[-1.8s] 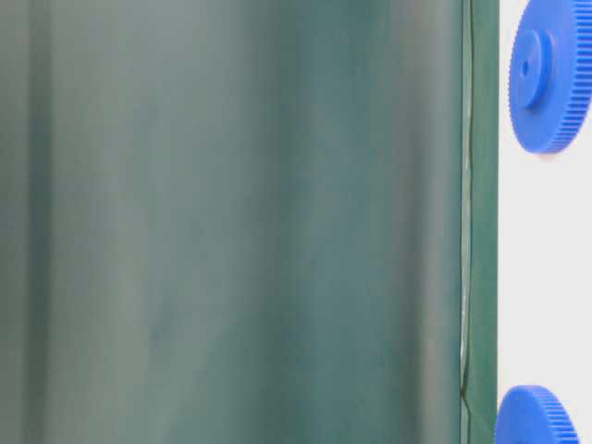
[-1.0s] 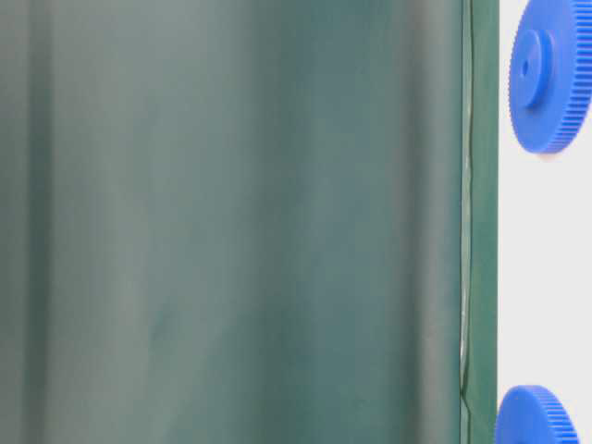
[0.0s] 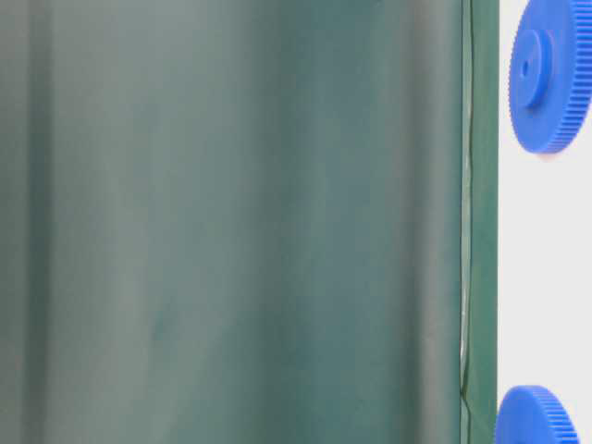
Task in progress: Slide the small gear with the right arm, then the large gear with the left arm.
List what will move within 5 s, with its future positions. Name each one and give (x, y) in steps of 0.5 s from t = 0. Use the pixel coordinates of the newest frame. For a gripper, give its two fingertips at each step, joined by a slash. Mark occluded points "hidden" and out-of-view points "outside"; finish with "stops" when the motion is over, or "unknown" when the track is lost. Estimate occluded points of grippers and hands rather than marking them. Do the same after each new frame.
small blue gear: (551, 72) (551, 72) (551, 72) (551, 72) (551, 72) (551, 95) (551, 124) (545, 222) (544, 318) (546, 330) (547, 325)
right gripper: outside (402, 31)/(400, 31) (455, 51)/(452, 51) (502, 61)/(499, 61) (516, 70)/(513, 71) (518, 99)/(515, 100) (518, 132)/(515, 133) (513, 227)/(510, 228) (511, 324)/(509, 325) (513, 335)/(510, 336) (512, 327)/(509, 328)

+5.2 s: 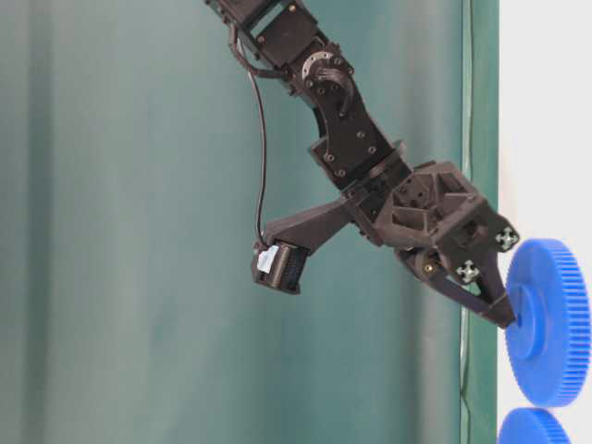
small blue gear: (548, 323) (548, 323) (548, 323) (550, 277) (552, 218) (554, 138) (556, 39) (552, 22) stops
right gripper: (512, 324)/(509, 325) (505, 327)/(502, 328) (516, 329)/(513, 330) (520, 283)/(518, 284) (524, 224)/(521, 225) (526, 144)/(523, 145) (530, 25)/(527, 25) (523, 4)/(520, 4) (520, 5)/(517, 5) (463, 16)/(461, 16) (432, 24)/(429, 24)

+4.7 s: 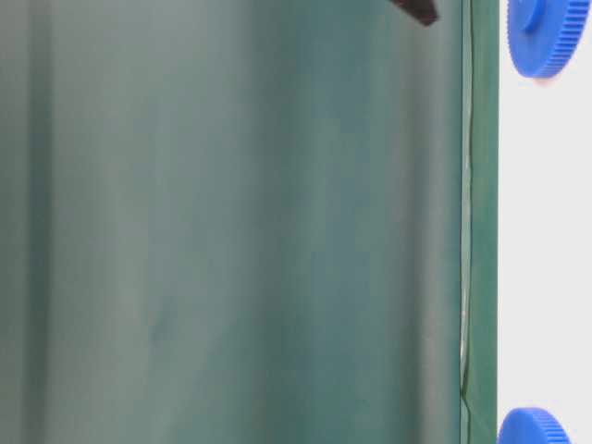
small blue gear: (549, 20) (549, 20) (549, 20) (549, 20) (549, 20) (549, 20) (549, 20) (549, 20) (549, 20) (545, 12) (544, 9)
large blue gear: (534, 437) (534, 437) (534, 437) (534, 437) (534, 437) (534, 436) (534, 375) (535, 315) (536, 254) (545, 163) (547, 144)
left gripper: outside outside outside outside outside outside outside outside (506, 251)/(503, 248) (516, 159)/(513, 156) (518, 141)/(515, 138)

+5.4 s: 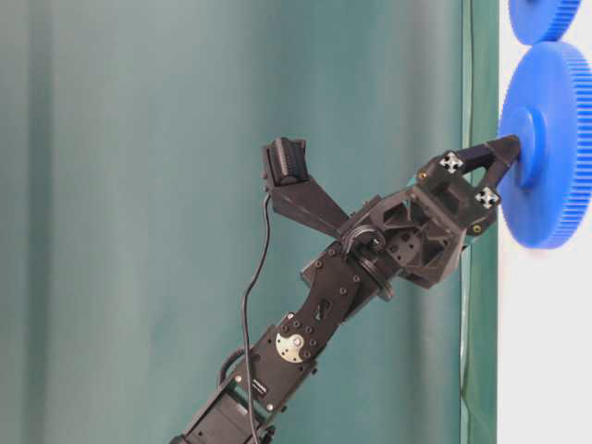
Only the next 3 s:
left gripper: (518, 141)/(515, 138) (520, 139)/(517, 136) (502, 148)/(499, 144) (443, 164)/(438, 159) (418, 194)/(413, 189) (403, 228)/(398, 222) (389, 262)/(383, 256)

